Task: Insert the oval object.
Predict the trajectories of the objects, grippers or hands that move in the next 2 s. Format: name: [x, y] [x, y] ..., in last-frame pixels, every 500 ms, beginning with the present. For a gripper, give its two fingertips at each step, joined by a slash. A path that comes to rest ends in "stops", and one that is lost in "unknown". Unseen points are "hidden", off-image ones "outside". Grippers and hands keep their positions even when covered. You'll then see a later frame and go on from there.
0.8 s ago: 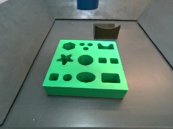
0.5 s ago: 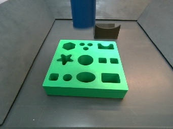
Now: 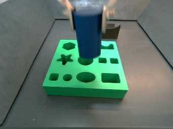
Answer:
blue oval peg: [88, 33] [90, 59] [87, 62] [83, 65] [80, 68]
green shape-sorting board: [86, 69] [86, 69] [85, 69] [83, 69] [82, 69]
robot gripper: [74, 30]/[104, 33] [78, 55]/[102, 61] [75, 59]/[98, 66] [72, 63]/[94, 70] [69, 67]/[90, 73]

